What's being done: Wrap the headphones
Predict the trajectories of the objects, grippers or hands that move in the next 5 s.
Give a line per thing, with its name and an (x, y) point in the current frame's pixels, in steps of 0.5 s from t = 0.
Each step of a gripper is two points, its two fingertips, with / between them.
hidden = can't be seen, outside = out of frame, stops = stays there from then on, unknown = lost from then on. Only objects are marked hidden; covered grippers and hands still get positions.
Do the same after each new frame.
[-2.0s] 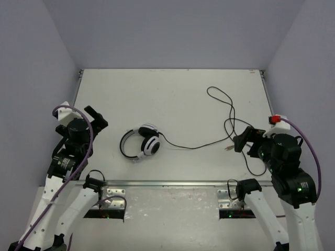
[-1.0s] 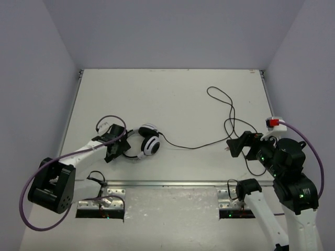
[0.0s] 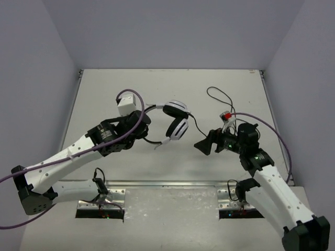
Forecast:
white and black wired headphones: (165, 122) (158, 121) (155, 123) (145, 119) (148, 121) (171, 132) (166, 128) (144, 108) (121, 89) (165, 120) (179, 141)
robot's left gripper: (141, 127)/(141, 127) (130, 120)/(130, 120) (123, 121)/(123, 121) (111, 114)/(111, 114) (121, 108)/(121, 108) (154, 120)/(154, 120) (133, 110)/(133, 110) (92, 99)/(92, 99) (84, 94)/(84, 94) (144, 109)/(144, 109) (167, 121)/(167, 121)
robot's right gripper: (195, 145)/(206, 139) (181, 148)/(189, 136) (180, 148)/(187, 135) (181, 140)/(181, 140) (188, 139)/(188, 139) (190, 134)/(190, 134) (193, 137)/(193, 137) (199, 114)/(200, 113) (210, 105)/(210, 105) (199, 96)/(199, 96) (186, 105)/(186, 105)

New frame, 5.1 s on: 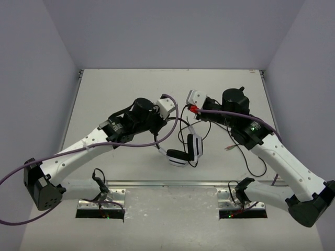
white and black wired headphones: (181, 144) (179, 142) (178, 140) (176, 130) (172, 102) (168, 73) (163, 65) (166, 98) (178, 125) (185, 140) (186, 136)
robot's left gripper: (167, 122)/(167, 122) (165, 121)/(165, 121) (165, 122)/(165, 122) (156, 114)/(156, 114) (146, 99)/(146, 99) (125, 57)/(125, 57) (134, 65)/(134, 65) (136, 101)/(136, 101) (152, 127)/(152, 127) (162, 129)/(162, 129) (159, 130)/(159, 130)
robot's right gripper: (187, 104)/(187, 104) (193, 98)/(193, 98) (196, 97)/(196, 97) (189, 104)/(189, 104) (173, 111)/(173, 109) (158, 125)/(158, 125) (163, 143)/(163, 143) (165, 133)/(165, 133) (179, 126)/(179, 126) (187, 106)/(187, 106) (200, 94)/(200, 94)

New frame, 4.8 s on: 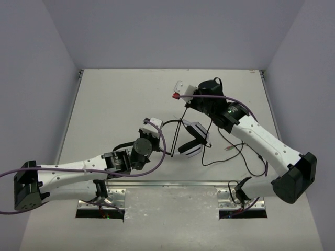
white and black wired headphones: (185, 139) (187, 131) (179, 125) (186, 135) (185, 135) (183, 134) (181, 133) (177, 117) (165, 83) (150, 56) (150, 85)
robot's left gripper: (161, 131)/(161, 131) (161, 129)/(161, 129) (153, 125)/(153, 125) (161, 130)/(161, 130) (164, 132)/(164, 132) (155, 128)/(155, 128) (153, 120)/(153, 120) (146, 107)/(146, 107) (129, 81)/(129, 80) (119, 59)/(120, 59) (119, 75)/(119, 75)
robot's right gripper: (198, 96)/(198, 96) (205, 88)/(205, 88) (214, 83)/(214, 83) (206, 86)/(206, 86) (192, 87)/(192, 87) (184, 95)/(184, 95) (176, 103)/(176, 103) (165, 113)/(166, 112) (149, 131)/(149, 131) (152, 157)/(152, 157) (154, 155)/(154, 155)

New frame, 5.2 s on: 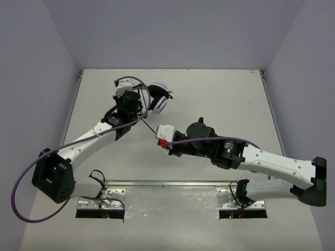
white and black wired headphones: (151, 99) (170, 129) (178, 140) (183, 142) (182, 139) (183, 121) (175, 76) (165, 63) (163, 102) (165, 129) (173, 139)
robot's left gripper: (125, 99)/(125, 99) (147, 127)/(147, 127) (153, 132)/(153, 132) (158, 132)/(158, 132) (155, 128)/(155, 128) (150, 106)/(151, 106) (142, 69)/(142, 68) (134, 54)/(135, 54) (140, 106)/(140, 106) (143, 123)/(143, 123) (149, 130)/(149, 130)
robot's right gripper: (158, 144)/(158, 144) (169, 114)/(169, 114) (187, 92)/(187, 92) (182, 95)/(182, 95) (180, 97)/(180, 97) (170, 105)/(171, 103) (155, 131)/(155, 131) (156, 161)/(156, 161) (162, 140)/(162, 140) (175, 111)/(175, 111) (189, 86)/(189, 86)

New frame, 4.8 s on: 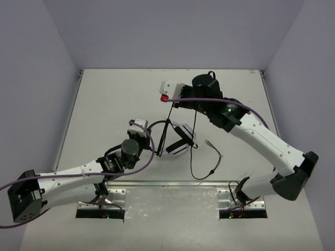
white and black wired headphones: (173, 139) (175, 141) (173, 140) (173, 135) (170, 125) (161, 114) (146, 104) (157, 97) (160, 58) (148, 74) (146, 84)
robot's left gripper: (150, 129)/(150, 129) (153, 132)/(153, 132) (145, 130)/(146, 131) (145, 119)/(146, 119) (136, 108)/(137, 108) (126, 99)/(126, 100) (110, 96)/(110, 96) (124, 94)/(124, 94) (128, 59)/(128, 58) (121, 73)/(121, 73) (123, 109)/(123, 109)
robot's right gripper: (180, 91)/(180, 91) (185, 88)/(185, 88) (183, 100)/(184, 99) (172, 109)/(173, 108) (169, 125)/(170, 124) (168, 126)/(169, 124) (168, 124)/(168, 124) (157, 134)/(157, 133) (149, 153)/(149, 152) (153, 159)/(153, 159) (161, 136)/(161, 136)

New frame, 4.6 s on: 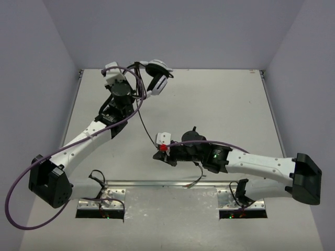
white and black wired headphones: (148, 78) (146, 85) (144, 92) (142, 93) (140, 89) (146, 109) (160, 126) (171, 137) (172, 136) (173, 114) (171, 80)
robot's left gripper: (122, 79)/(122, 79) (123, 109)/(124, 109) (119, 98)/(119, 98) (116, 98)/(116, 98) (115, 92)/(115, 92) (125, 109)/(125, 109) (136, 117)/(137, 117) (150, 124)/(150, 125) (148, 120)/(149, 121) (143, 95)/(143, 95) (134, 72)/(134, 72)
robot's right gripper: (153, 157)/(153, 157) (162, 132)/(162, 132) (164, 153)/(164, 153) (161, 161)/(161, 161) (168, 169)/(168, 169) (165, 143)/(165, 143) (172, 107)/(172, 107) (198, 85)/(198, 85) (191, 94)/(191, 94) (170, 114)/(170, 113) (159, 137)/(159, 136)

